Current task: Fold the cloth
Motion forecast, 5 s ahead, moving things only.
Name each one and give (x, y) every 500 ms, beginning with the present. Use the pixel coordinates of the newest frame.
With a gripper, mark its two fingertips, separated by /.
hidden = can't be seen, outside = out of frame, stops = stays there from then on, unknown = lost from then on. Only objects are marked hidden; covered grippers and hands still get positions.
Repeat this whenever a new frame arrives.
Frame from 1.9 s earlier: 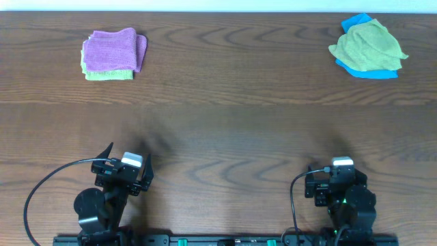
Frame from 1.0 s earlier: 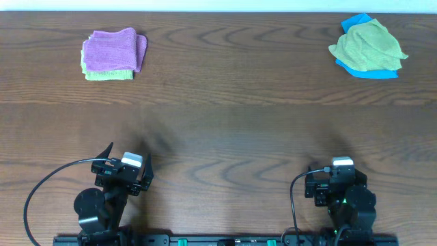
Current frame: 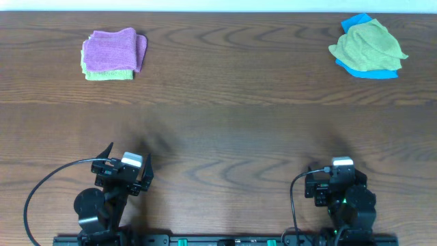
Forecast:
robot's right gripper: (309, 168)/(345, 166) (309, 168)/(345, 166) (304, 144)/(344, 135) (282, 159)/(317, 135) (274, 174)/(304, 142) (316, 114)/(350, 120) (341, 67)/(372, 81) (365, 53)/(395, 67) (368, 43)/(397, 55) (388, 52)/(415, 65) (371, 57)/(397, 70)

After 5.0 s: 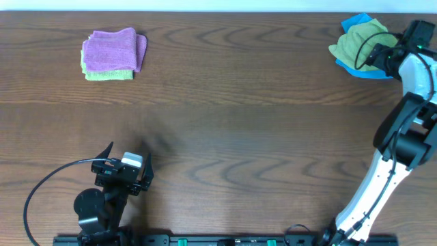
green cloth: (369, 46) (367, 48) (367, 48) (366, 48) (366, 48) (365, 48) (365, 48) (364, 46) (363, 44) (347, 78) (331, 112)
robot's right gripper: (371, 57)/(397, 70) (380, 37)/(405, 49) (369, 51)/(386, 59) (373, 46)/(373, 47) (358, 43)/(374, 51) (350, 48)/(362, 54) (355, 54)/(364, 58) (356, 58)/(356, 58) (368, 16)/(368, 16) (316, 37)/(316, 37) (308, 72)/(308, 72)

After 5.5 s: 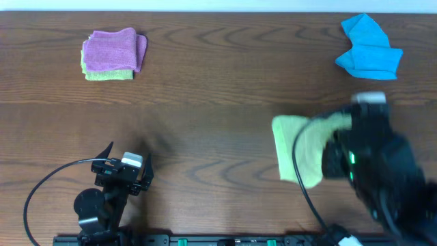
green cloth: (314, 146) (279, 147) (259, 109) (267, 122) (293, 158) (253, 124) (228, 108) (221, 106) stops
robot's right gripper: (335, 136)/(335, 136) (304, 145)/(304, 145) (274, 89)/(274, 89) (284, 117)/(284, 117) (314, 144)/(314, 144) (257, 95)/(274, 91) (257, 114)/(293, 106) (237, 122)/(266, 114) (222, 122)/(246, 116) (226, 108)/(249, 103) (226, 112)/(246, 109)

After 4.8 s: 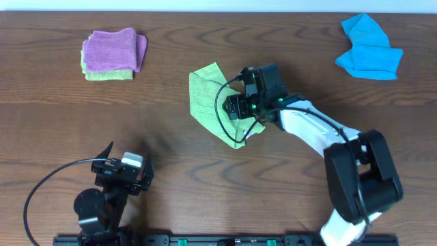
green cloth: (221, 106) (221, 106) (219, 105) (219, 105) (218, 104) (216, 113) (214, 126) (212, 134) stops
robot's right gripper: (223, 107)/(244, 103) (226, 109)/(246, 106) (226, 103)/(231, 103) (228, 103)/(228, 103) (220, 96)/(220, 96) (203, 113)/(203, 113) (199, 133)/(199, 133) (195, 150)/(207, 133) (215, 130)/(224, 121) (238, 108)/(238, 108) (229, 120)/(229, 120)

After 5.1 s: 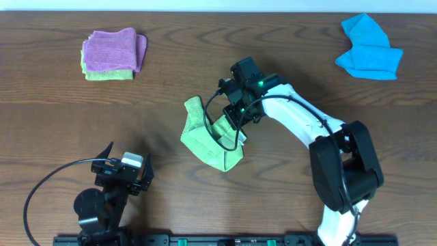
green cloth: (212, 137) (213, 135) (214, 134) (223, 127) (244, 110) (260, 97) stops
robot's left gripper: (116, 143)/(150, 154) (116, 143)/(150, 154) (116, 143)/(150, 154) (116, 143)/(150, 154) (116, 143)/(150, 154) (116, 143)/(150, 154) (116, 143)/(150, 154) (116, 143)/(150, 154) (116, 143)/(150, 154) (122, 140)/(156, 154) (139, 145)/(169, 160)
robot's right gripper: (229, 121)/(229, 121) (223, 123)/(223, 123) (224, 120)/(224, 120) (233, 109)/(233, 109) (274, 92)/(274, 92) (276, 82)/(276, 82) (265, 87)/(265, 87) (273, 78)/(273, 78) (299, 109)/(299, 109) (307, 159)/(307, 159) (290, 139)/(290, 139)

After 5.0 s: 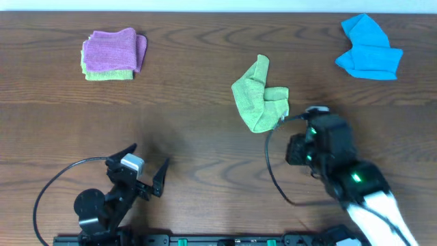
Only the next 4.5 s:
robot's left gripper: (139, 145)/(169, 160) (155, 152)/(179, 169) (160, 157)/(180, 169) (164, 158)/(181, 170) (165, 150)/(173, 151) (198, 128)/(203, 127) (229, 106)/(235, 107) (248, 95)/(255, 96) (255, 89)/(263, 91) (244, 90)/(263, 96)
robot's right gripper: (290, 139)/(290, 139) (284, 141)/(284, 141) (285, 141)/(285, 141) (286, 144)/(286, 144) (295, 131)/(295, 131) (300, 129)/(300, 129) (311, 123)/(311, 123) (316, 119)/(316, 119) (316, 118)/(316, 118) (313, 117)/(313, 117)

